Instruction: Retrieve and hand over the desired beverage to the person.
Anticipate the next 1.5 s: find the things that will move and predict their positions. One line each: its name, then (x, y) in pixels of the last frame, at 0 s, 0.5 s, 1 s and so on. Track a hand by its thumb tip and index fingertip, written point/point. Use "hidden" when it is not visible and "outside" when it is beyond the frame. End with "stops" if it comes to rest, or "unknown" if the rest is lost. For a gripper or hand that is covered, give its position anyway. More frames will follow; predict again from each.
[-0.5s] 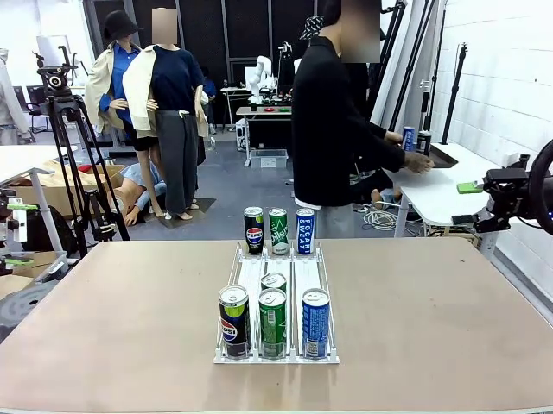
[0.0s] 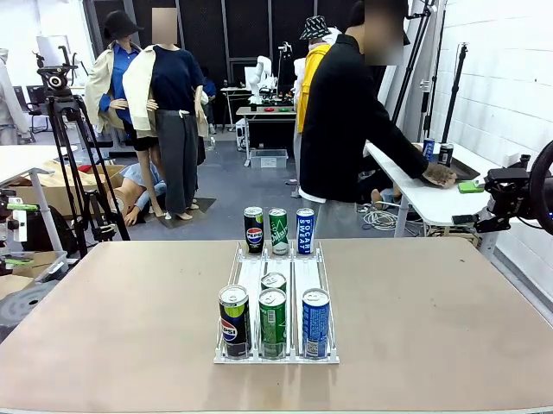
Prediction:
human hand on the right: (453, 173)/(455, 179) (456, 176)/(459, 182) (335, 212)/(329, 219) (327, 216)/(322, 221)

